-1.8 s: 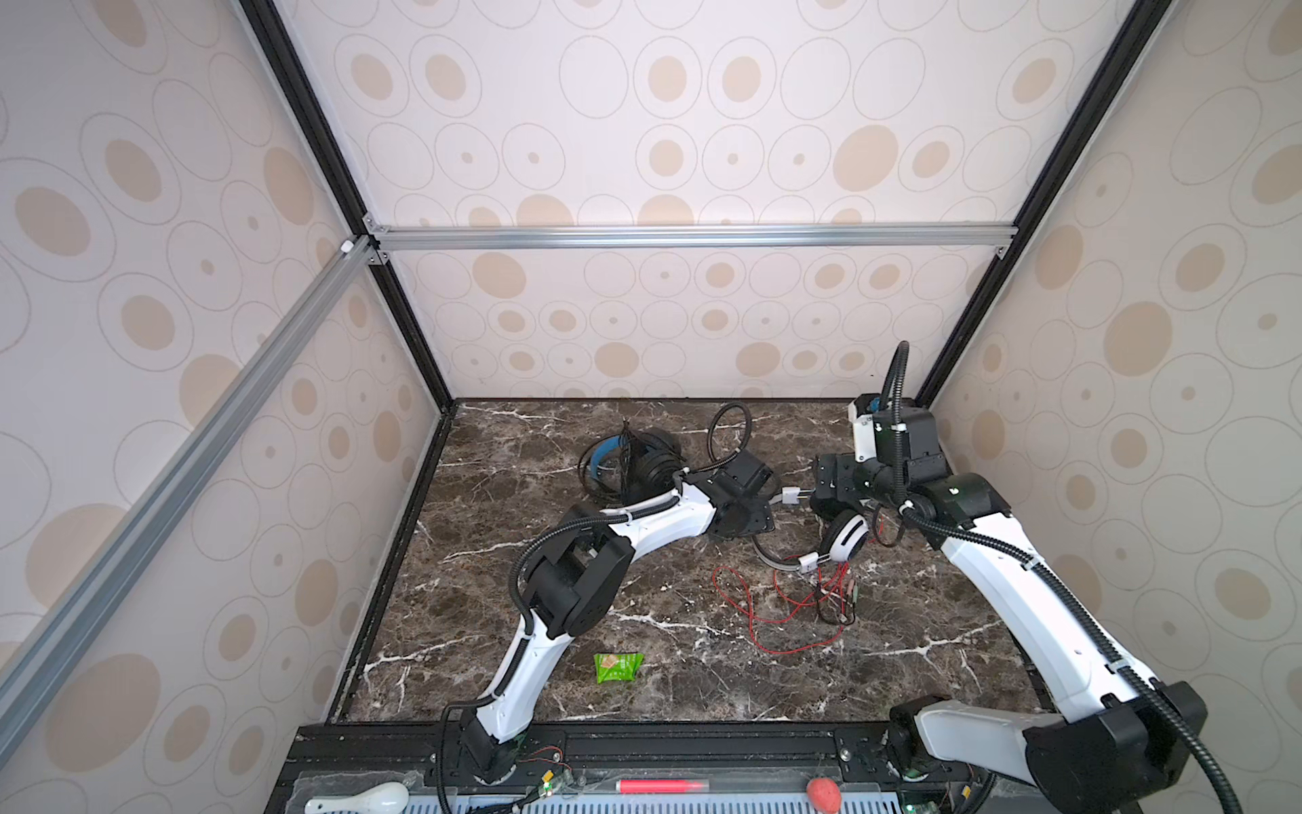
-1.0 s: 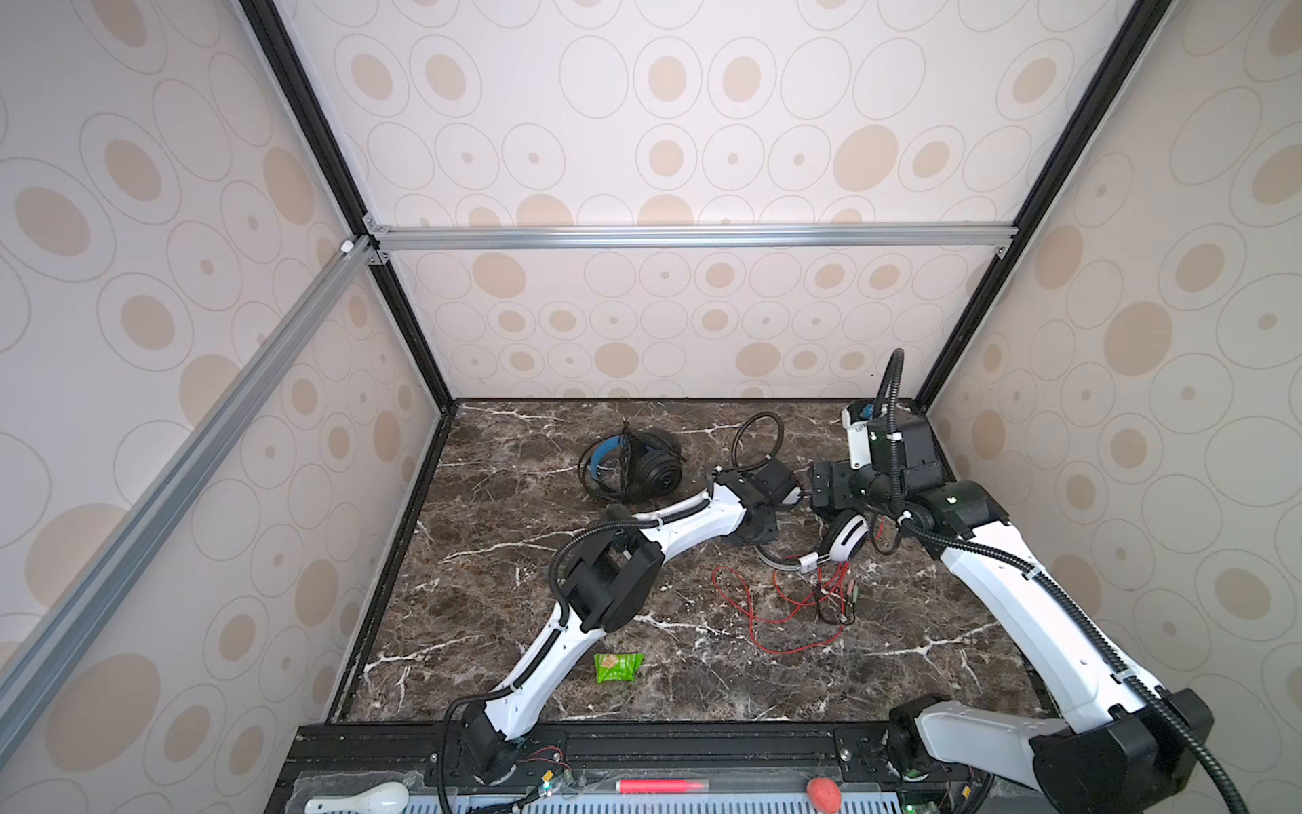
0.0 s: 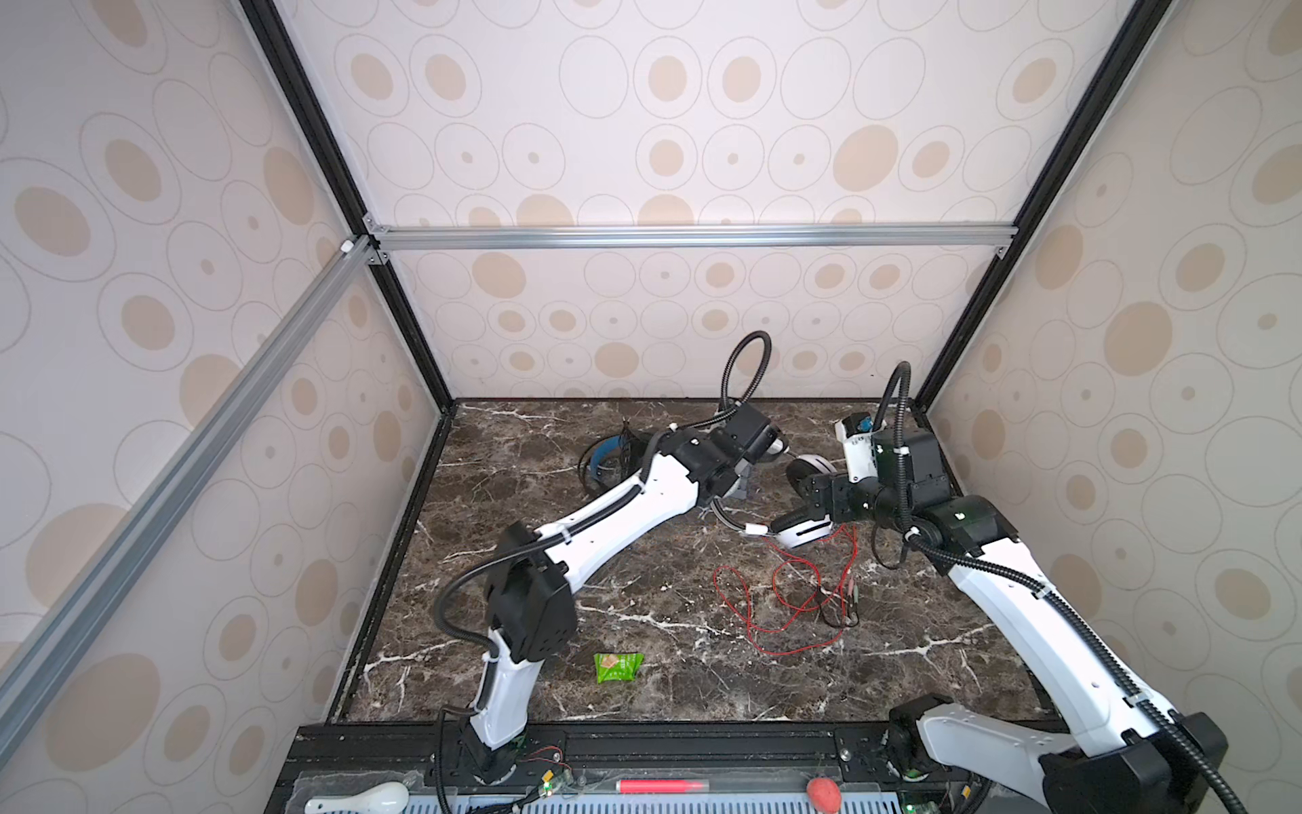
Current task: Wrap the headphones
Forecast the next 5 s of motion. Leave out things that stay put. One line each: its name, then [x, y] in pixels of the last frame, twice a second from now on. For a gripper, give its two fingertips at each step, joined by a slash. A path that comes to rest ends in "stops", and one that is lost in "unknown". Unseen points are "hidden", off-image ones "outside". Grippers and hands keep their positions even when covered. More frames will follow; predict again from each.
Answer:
white headphones: [779, 501] [704, 484] [710, 438] [704, 417] [709, 404] [711, 384] [700, 390] [699, 438] [701, 482] [718, 505] [728, 502]
red headphone cable: [793, 600] [793, 592] [793, 590] [795, 590] [794, 592] [789, 590] [789, 586] [797, 575] [804, 566] stops
left gripper: [724, 484]/[716, 488] [633, 464]/[625, 470] [633, 413]/[625, 421] [627, 385]/[618, 395] [629, 372]/[621, 383] [618, 355]/[614, 368] [610, 361]/[606, 373] [618, 408]/[613, 418] [629, 448]/[623, 457] [651, 457]/[645, 467] [660, 455]/[654, 465]
right gripper: [795, 482]/[802, 507] [773, 466]/[785, 497] [769, 470]/[781, 501] [765, 497]/[785, 523] [755, 506]/[779, 534] [760, 512]/[778, 535] [779, 515]/[783, 521] [779, 493]/[783, 499] [773, 471]/[778, 477] [753, 448]/[757, 454] [762, 432]/[766, 438]

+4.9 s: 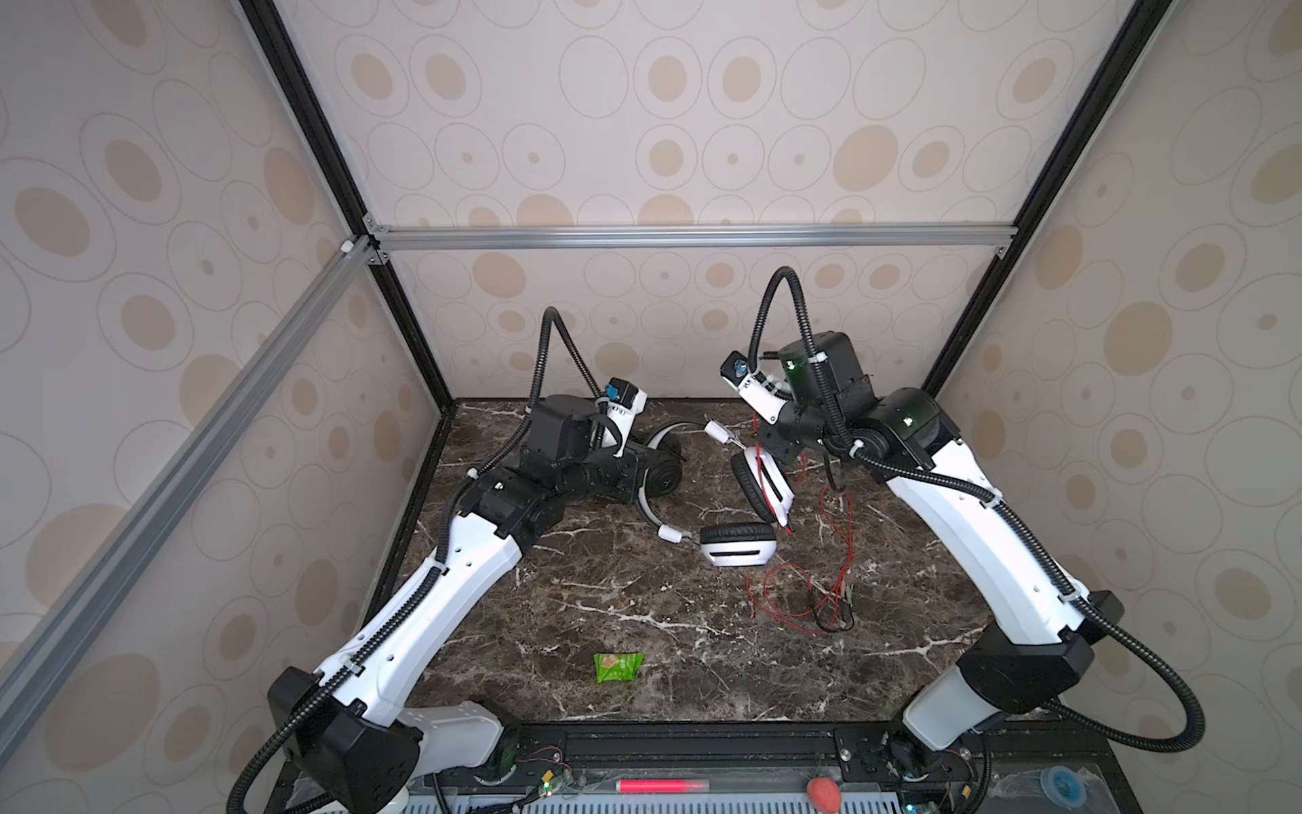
white headphones: [726, 499] [735, 517] [745, 502] [753, 457] [756, 425] [757, 411] [758, 401] [749, 391] [735, 384] [728, 391] [721, 398]
red headphone cable: [806, 566] [809, 570] [802, 577] [791, 578] [791, 567] [790, 562] [789, 562] [786, 561] stops
left gripper: [657, 454]/[651, 464] [670, 458]/[664, 468] [679, 439]/[673, 449] [681, 398]/[675, 410] [680, 376]/[674, 388] [676, 368]/[672, 380] [675, 361]/[670, 373] [666, 365]/[661, 377] [652, 376]/[648, 388] [648, 383]/[643, 393] [644, 389]/[638, 398]
right gripper: [763, 433]/[767, 440] [759, 428]/[763, 434] [796, 434]/[800, 440] [805, 473]/[809, 479] [791, 502]/[795, 508] [763, 500]/[767, 506] [732, 496]/[737, 502] [728, 501]/[732, 507] [740, 513]/[744, 519] [749, 534]/[753, 540] [757, 555]/[761, 561]

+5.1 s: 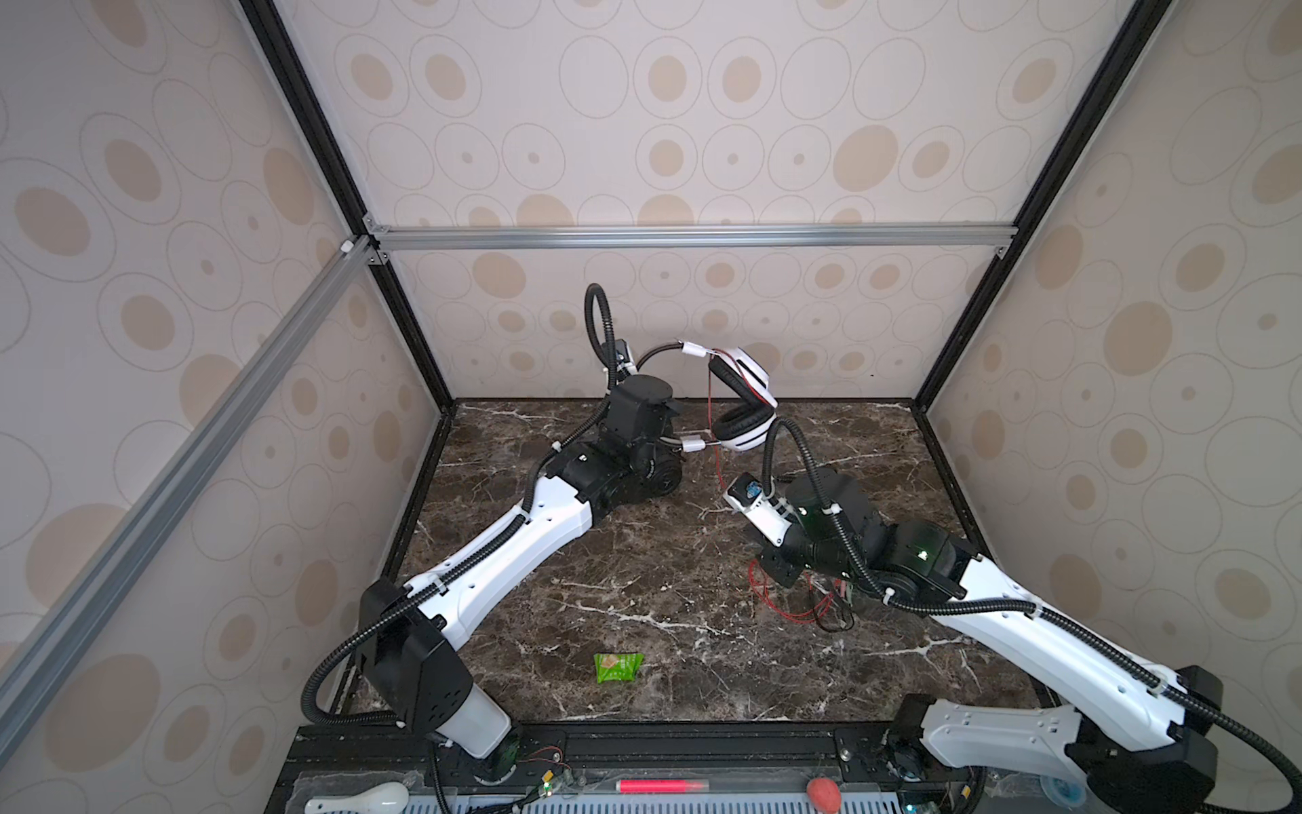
white headphones: [720, 399] [722, 457] [724, 514] [736, 543] [759, 533] [792, 499] [824, 439] [835, 381] [811, 328] [776, 315] [728, 393]
red headphone cable: [775, 562] [779, 563] [784, 565] [789, 566] [798, 553] [806, 527] [810, 490] [808, 459] [797, 435] [768, 412] [755, 481]
left gripper: [643, 391]/[637, 399] [654, 431]/[647, 440] [665, 472]/[657, 480] [678, 484]/[671, 492] [696, 459]/[690, 469] [721, 415]/[715, 426] [740, 359]/[734, 371] [737, 313]/[731, 326] [702, 286]/[698, 298] [677, 306]/[673, 316] [665, 373]/[660, 382]
right gripper: [759, 560]/[763, 566] [762, 539]/[766, 545] [766, 519]/[770, 525] [780, 503]/[784, 510] [803, 499]/[807, 505] [821, 499]/[825, 505] [784, 501]/[788, 507] [761, 506]/[766, 512] [763, 517]/[767, 523] [767, 547]/[771, 553] [770, 544]/[774, 550]

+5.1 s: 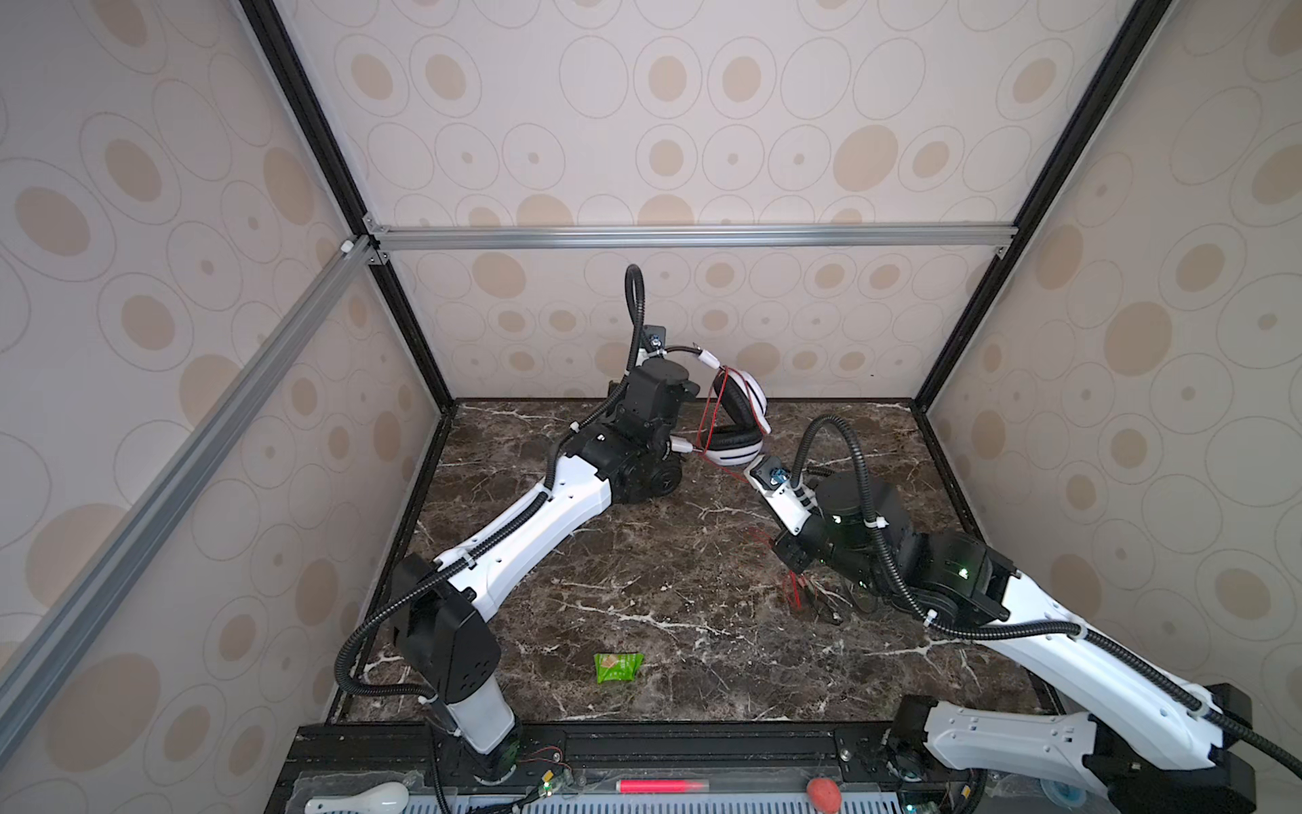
white headphones: [718, 409] [714, 486] [722, 535] [756, 501] [786, 447] [803, 401] [805, 344] [768, 276] [739, 266] [716, 329] [703, 421]
red headphone cable: [753, 495] [754, 514] [755, 531] [765, 510] [777, 466] [783, 426] [783, 381] [764, 334] [741, 338] [728, 405] [737, 480]
left gripper: [663, 387]/[657, 395] [659, 441]/[653, 449] [667, 472]/[661, 482] [686, 425]/[680, 436] [705, 360]/[699, 372] [713, 313]/[708, 325] [705, 268]/[701, 281] [660, 242]/[657, 256] [635, 267]/[632, 278] [647, 322]/[641, 330] [659, 397]/[653, 405]
right gripper: [771, 543]/[775, 549] [771, 514]/[775, 520] [775, 488]/[779, 495] [800, 477]/[804, 484] [801, 472]/[805, 478] [780, 477]/[784, 483] [764, 486]/[768, 492] [762, 511]/[766, 517] [760, 543]/[764, 549] [758, 550]/[762, 556] [768, 502]/[772, 509]

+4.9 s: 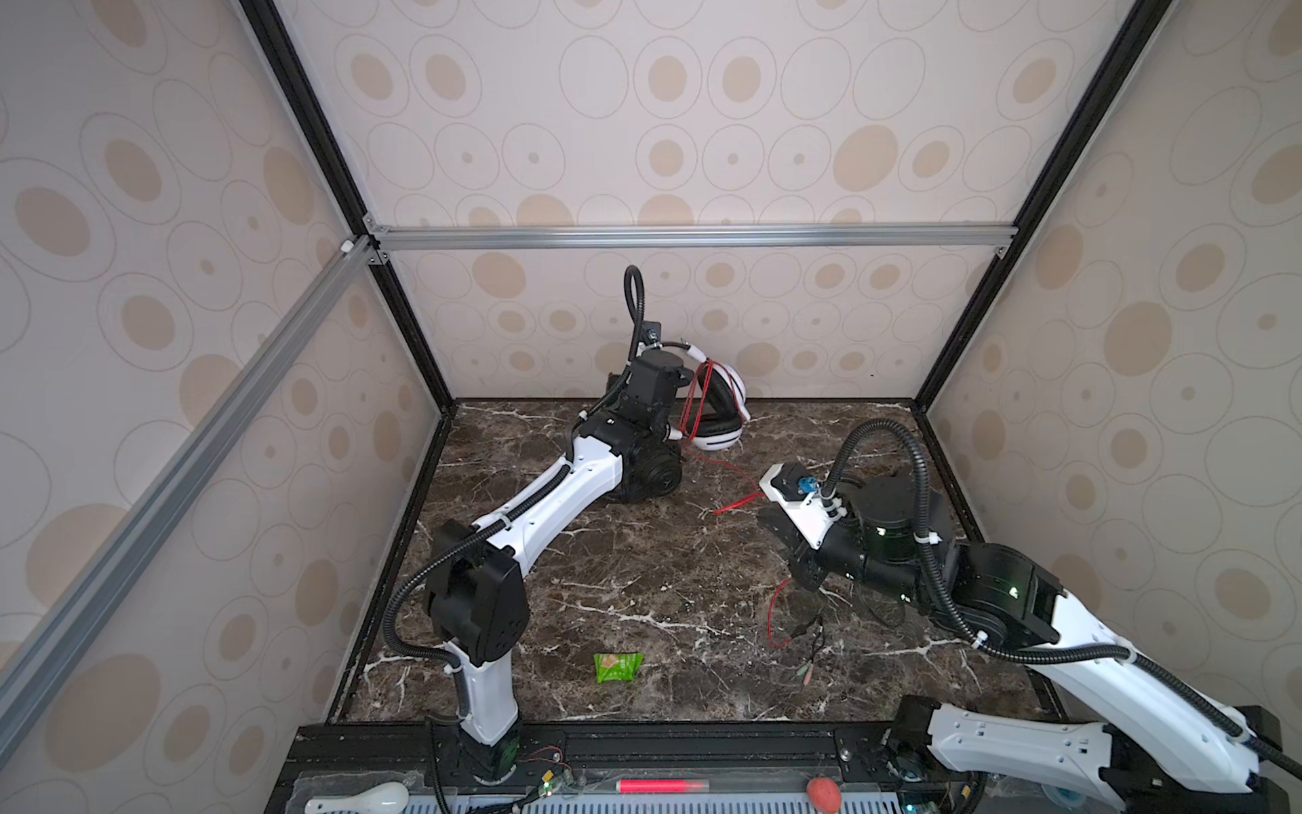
white headphones: [700, 399] [712, 482] [718, 545] [720, 557] [728, 537] [753, 476] [791, 406] [801, 327] [805, 278] [790, 248] [761, 251]
red headphone cable: [732, 484] [749, 468] [755, 490] [753, 502] [749, 499] [764, 470] [782, 411] [787, 346] [784, 302] [770, 282] [746, 292]
left gripper: [657, 379]/[651, 387] [665, 446]/[659, 454] [667, 488]/[659, 497] [665, 486]/[657, 497] [659, 458]/[653, 468] [674, 397]/[668, 409] [696, 330]/[690, 342] [696, 282]/[692, 294] [690, 241]/[686, 255] [669, 219]/[667, 233] [659, 246]/[655, 258]
right gripper: [757, 513]/[761, 519] [797, 474]/[802, 480] [812, 411]/[816, 417] [835, 402]/[839, 408] [830, 426]/[834, 432] [817, 437]/[821, 443] [802, 451]/[807, 457] [762, 461]/[766, 467] [747, 471]/[752, 478] [737, 485]/[741, 492] [738, 513]/[742, 520]

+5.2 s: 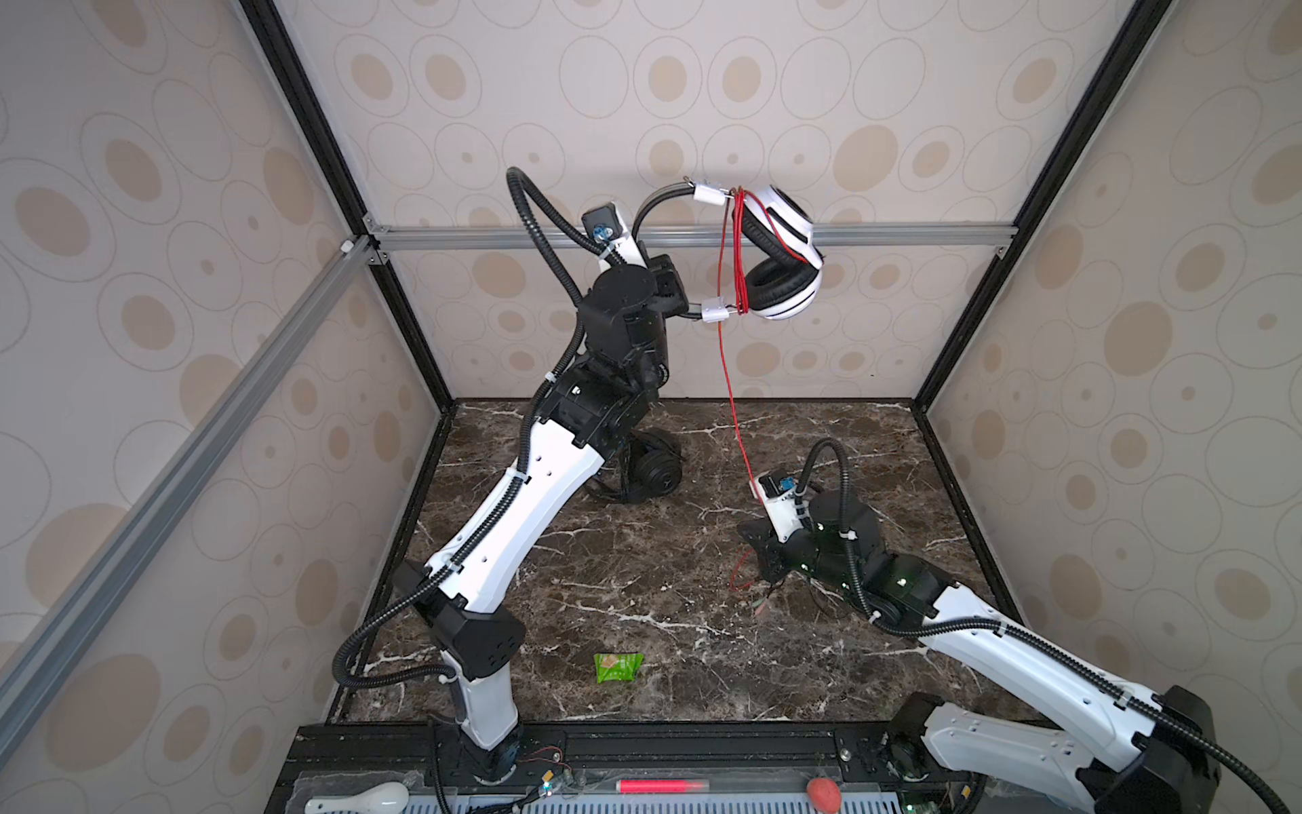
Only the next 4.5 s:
white headphones: [749, 252] [733, 326] [716, 395] [707, 461] [723, 494] [754, 469] [790, 429] [816, 383] [816, 362] [814, 358]
red headphone cable: [736, 297] [734, 375] [730, 432] [731, 453] [746, 472] [762, 460] [783, 425] [802, 381] [801, 363] [800, 360]
left gripper: [655, 258]/[651, 269] [671, 316]/[666, 325] [673, 373]/[667, 381] [659, 425]/[653, 433] [667, 439]/[661, 448] [692, 395]/[686, 405] [717, 345]/[710, 356] [730, 298]/[724, 311] [724, 282]/[717, 294] [718, 285]/[712, 297]
right gripper: [738, 525]/[743, 531] [749, 520]/[753, 526] [766, 493]/[770, 499] [794, 451]/[798, 457] [806, 427]/[810, 433] [813, 431]/[817, 437] [813, 442]/[817, 448] [793, 456]/[799, 465] [760, 475]/[769, 489] [757, 497]/[769, 511]

